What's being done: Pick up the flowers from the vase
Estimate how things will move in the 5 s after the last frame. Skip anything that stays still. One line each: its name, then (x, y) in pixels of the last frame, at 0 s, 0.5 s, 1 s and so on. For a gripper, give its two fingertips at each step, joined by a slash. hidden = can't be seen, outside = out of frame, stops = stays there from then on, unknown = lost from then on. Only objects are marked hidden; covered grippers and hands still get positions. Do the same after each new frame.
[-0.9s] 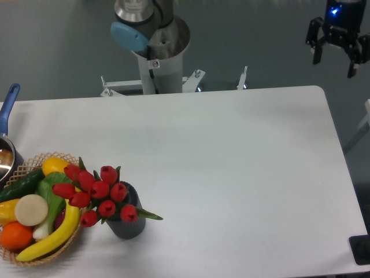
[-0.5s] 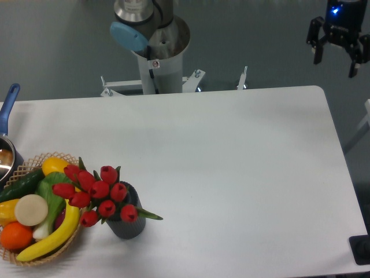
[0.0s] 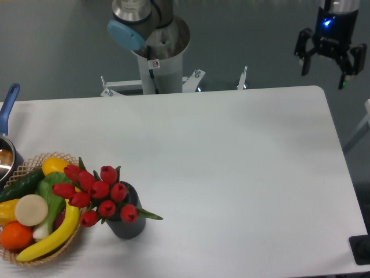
gripper: (341, 86)/(306, 74) (319, 111)/(281, 101) (293, 138)/(254, 128) (236, 162)/(203, 146) (182, 174)/(153, 151) (151, 178)/(125, 153) (148, 185)/(120, 160) (141, 197)/(115, 171) (130, 203)/(105, 176) (123, 206)/(100, 179) (116, 211)/(94, 182)

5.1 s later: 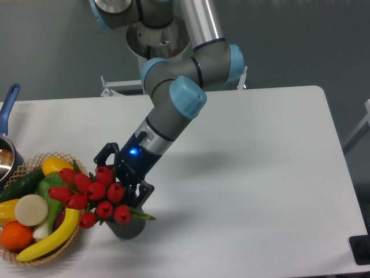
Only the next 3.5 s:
red tulip bouquet: (97, 198) (91, 194) (95, 192) (100, 183) (97, 170) (81, 145) (99, 133) (221, 129)
gripper: (116, 212)/(94, 184) (108, 208)/(98, 195) (112, 206)/(102, 195) (115, 198)/(104, 186) (115, 192)/(101, 180) (94, 169)/(78, 156) (110, 161)/(91, 149) (227, 155)/(206, 148)

